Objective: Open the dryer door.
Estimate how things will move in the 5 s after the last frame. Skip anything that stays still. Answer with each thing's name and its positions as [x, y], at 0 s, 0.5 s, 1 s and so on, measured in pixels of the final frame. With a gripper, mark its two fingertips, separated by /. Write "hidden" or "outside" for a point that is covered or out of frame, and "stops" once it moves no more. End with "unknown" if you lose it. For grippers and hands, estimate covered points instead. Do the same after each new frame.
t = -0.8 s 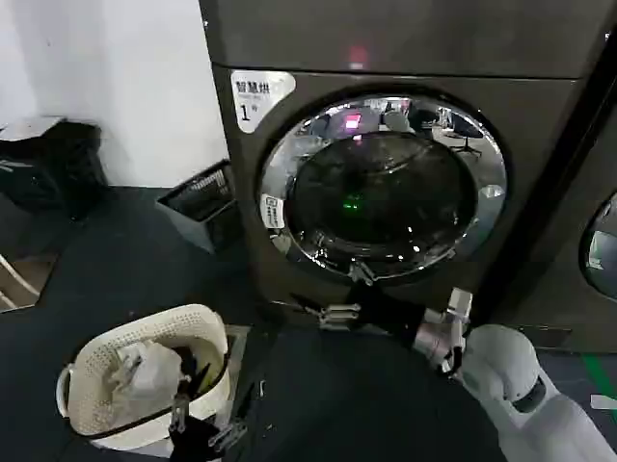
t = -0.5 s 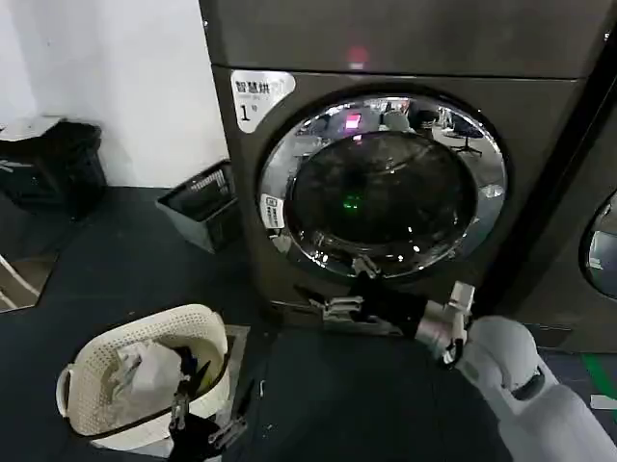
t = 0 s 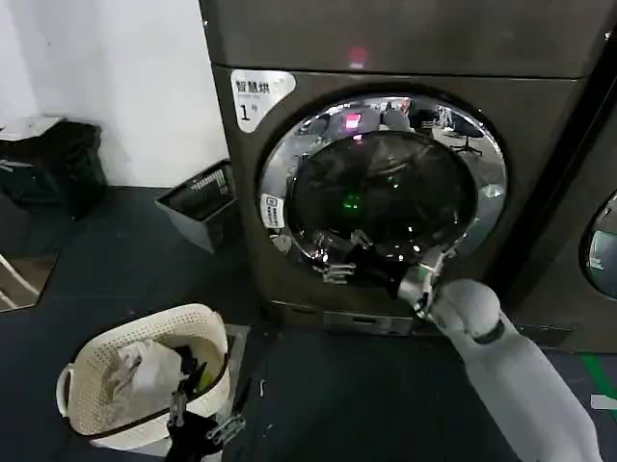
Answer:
round chrome and glass dryer door: [383, 187] [383, 187] [383, 187] [382, 190] [380, 202] [384, 222] [399, 248] [421, 269] [447, 286] [474, 297] [503, 304]
left gripper: [206, 362]/[251, 377] [205, 360]/[249, 376] [203, 360]/[247, 376] [192, 354]/[233, 368] [177, 330]/[214, 341] [180, 289]/[212, 302] [207, 260]/[237, 275] [263, 247]/[288, 267] [324, 251]/[348, 278] [377, 264]/[399, 296] [423, 274]/[446, 310]
right gripper: [297, 258]/[337, 228] [278, 244]/[315, 214] [266, 239]/[297, 209] [259, 243]/[290, 211] [265, 278]/[288, 237] [287, 329]/[301, 278] [328, 390]/[340, 328] [404, 385]/[408, 324] [507, 331]/[526, 288] outside outside

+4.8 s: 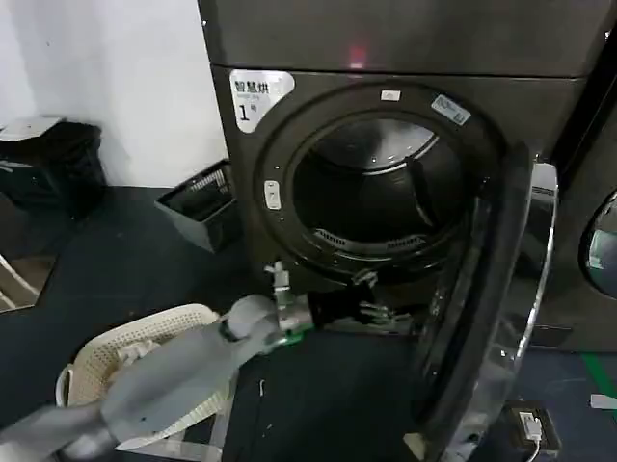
round chrome and glass dryer door: [490, 303] [522, 304] [554, 305] [585, 304] [603, 291] [608, 283] [608, 277] [604, 278] stops
left gripper: [407, 273]/[429, 307] [447, 274]/[471, 315] [488, 275]/[513, 322] [526, 278]/[553, 328] [545, 270]/[573, 316] [530, 247]/[558, 291] [496, 221]/[526, 264] [413, 223]/[444, 259] [319, 244]/[347, 276] [238, 278]/[260, 315] [161, 318]/[173, 354]

